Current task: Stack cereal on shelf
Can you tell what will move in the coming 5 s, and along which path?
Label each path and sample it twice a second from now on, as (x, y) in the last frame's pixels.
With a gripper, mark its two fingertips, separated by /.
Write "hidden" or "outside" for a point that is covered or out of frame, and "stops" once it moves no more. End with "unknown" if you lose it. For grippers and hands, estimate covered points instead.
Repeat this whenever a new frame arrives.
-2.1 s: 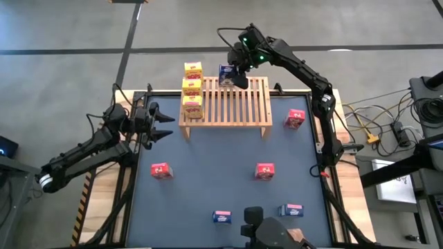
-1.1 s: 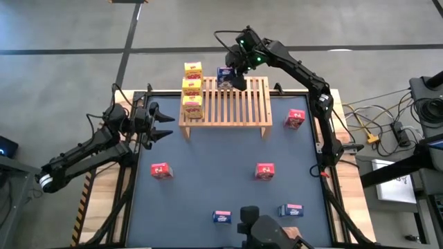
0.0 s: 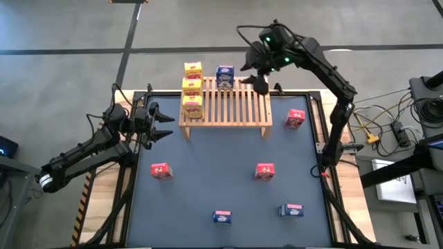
blue cereal box: (222, 217) (222, 217) (222, 217) (222, 217) (222, 217) (222, 217) (222, 217) (222, 217) (222, 216) (221, 198) (220, 175)
robot's left gripper: (176, 120)/(174, 131) (175, 131)/(171, 142) (178, 147)/(174, 158) (193, 172)/(190, 186) (211, 204)/(208, 218) (214, 209)/(211, 228) (218, 210)/(216, 230) (219, 212)/(218, 225) (219, 214)/(219, 222) (216, 186)/(216, 195) (214, 162)/(214, 171)
robot's right gripper: (242, 81)/(242, 70) (239, 117)/(238, 105) (249, 140)/(248, 128) (256, 141)/(256, 129) (256, 141)/(256, 129) (256, 141)/(256, 129) (256, 141)/(255, 129) (256, 140)/(255, 128) (256, 140)/(255, 128) (256, 139)/(256, 127) (260, 137)/(260, 125)

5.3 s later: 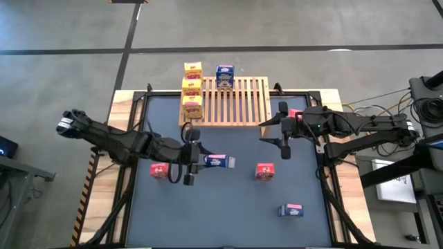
blue cereal box: (219, 162) (217, 153) (216, 147) (215, 142) (214, 137) (215, 123) (215, 122) (213, 122) (214, 121) (217, 115) (227, 105)
robot's left gripper: (215, 157)/(215, 165) (213, 148)/(212, 156) (211, 146)/(210, 155) (210, 145)/(209, 154) (209, 133)/(209, 142) (210, 120)/(209, 128) (210, 118)/(210, 126) (209, 119)/(209, 127) (209, 118)/(209, 127) (196, 111)/(197, 126) (181, 113)/(181, 128)
robot's right gripper: (260, 137)/(260, 124) (260, 137)/(260, 124) (260, 137)/(260, 124) (260, 136)/(259, 123) (259, 131)/(260, 118) (250, 119)/(252, 107) (228, 123)/(230, 107) (218, 124)/(218, 109) (219, 120)/(219, 112) (221, 115)/(222, 107) (231, 105)/(232, 98)

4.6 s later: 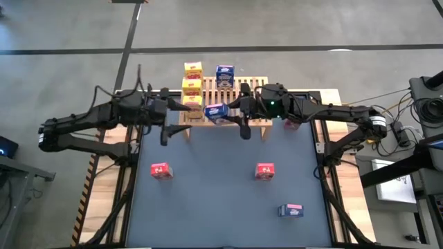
blue cereal box: (218, 114) (229, 103) (231, 97) (228, 93) (224, 92) stops
robot's left gripper: (192, 110)/(192, 125) (179, 113)/(179, 128) (174, 115)/(174, 130) (174, 115)/(174, 130) (174, 115)/(174, 130) (174, 115)/(174, 130) (174, 115)/(174, 130) (174, 115)/(174, 130) (174, 115)/(175, 129) (178, 116)/(178, 130) (178, 116)/(179, 130)
robot's right gripper: (223, 113)/(223, 106) (234, 102)/(235, 95) (239, 92)/(240, 85) (232, 91)/(232, 85) (227, 91)/(228, 85) (228, 92)/(228, 85) (231, 93)/(232, 83) (242, 94)/(242, 85) (252, 107)/(252, 97) (257, 123)/(257, 112) (258, 124)/(258, 113)

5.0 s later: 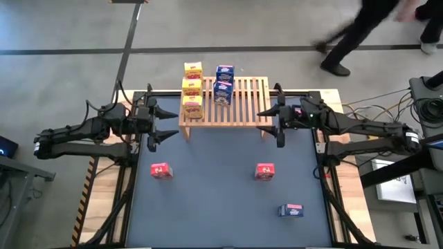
robot's left gripper: (178, 116)/(179, 130) (179, 118)/(178, 132) (177, 119)/(177, 133) (174, 121)/(174, 135) (178, 129)/(177, 143) (195, 145)/(192, 159) (200, 151)/(197, 166) stops
robot's right gripper: (258, 124)/(258, 113) (263, 135)/(264, 124) (266, 142)/(267, 131) (273, 153)/(273, 142) (279, 167)/(279, 156) (288, 170)/(289, 159) (291, 196)/(291, 185) (291, 218)/(291, 205) (289, 224)/(289, 206) stops

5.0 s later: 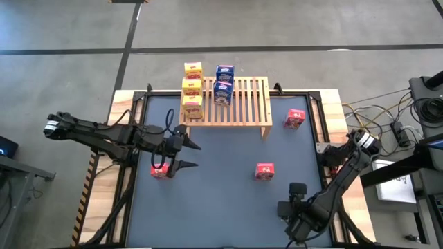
blue cereal box: hidden hidden (281, 199) (259, 163) (244, 135) (229, 108) (227, 109) (226, 109) stops
robot's left gripper: (201, 150)/(198, 165) (202, 151)/(199, 165) (202, 151)/(199, 165) (194, 147)/(191, 161) (191, 147)/(188, 162) stops
robot's right gripper: (288, 222)/(289, 205) (287, 217)/(287, 206) (286, 208)/(286, 199) (261, 161)/(261, 151) (236, 121)/(236, 112) (232, 110)/(232, 102) (226, 111)/(226, 103) (222, 110)/(222, 101) (221, 109)/(221, 101) (221, 110)/(221, 101) (223, 108)/(224, 97)

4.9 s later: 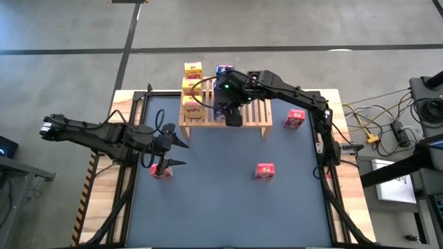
red cereal box: (161, 171) (161, 171) (161, 171) (161, 171) (161, 171) (161, 171) (161, 171) (165, 170) (180, 163) (193, 161) (200, 163)
robot's left gripper: (189, 148)/(186, 162) (189, 148)/(186, 162) (177, 141)/(176, 155) (174, 156)/(173, 167) (167, 161)/(167, 171) (156, 163)/(157, 176) (156, 163)/(157, 176) (158, 167)/(159, 174) (173, 156)/(173, 163) (188, 158)/(188, 165) (196, 160)/(197, 167)
robot's right gripper: (222, 110)/(222, 99) (233, 101)/(234, 89) (242, 125)/(243, 112) (248, 156)/(249, 143) (256, 154)/(257, 142) (256, 154)/(257, 142) (256, 154)/(257, 142) (256, 154)/(257, 141) (245, 149)/(247, 137) (223, 160)/(225, 143) (205, 167)/(207, 150)

